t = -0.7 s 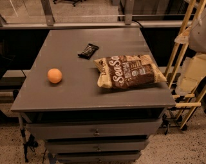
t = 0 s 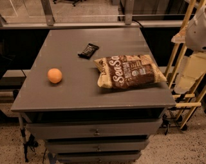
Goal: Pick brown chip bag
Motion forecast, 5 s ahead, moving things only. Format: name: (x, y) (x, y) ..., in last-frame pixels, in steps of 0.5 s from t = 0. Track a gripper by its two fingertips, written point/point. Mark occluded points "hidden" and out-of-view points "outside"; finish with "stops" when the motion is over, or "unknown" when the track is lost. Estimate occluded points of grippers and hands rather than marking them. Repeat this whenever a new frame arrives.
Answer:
brown chip bag: (128, 71) (128, 71) (128, 71) (128, 71) (127, 73) (126, 73) (126, 72) (126, 71) (126, 71) (127, 68) (130, 59)
robot gripper: (172, 40)/(177, 93) (158, 44)/(165, 91) (143, 47)/(153, 88) (130, 52)/(141, 88) (124, 59)/(133, 89) (122, 64)/(127, 86) (123, 65)/(127, 82) (124, 67)/(127, 80) (124, 67)/(127, 79) (126, 63)/(128, 75) (131, 50)/(133, 62)

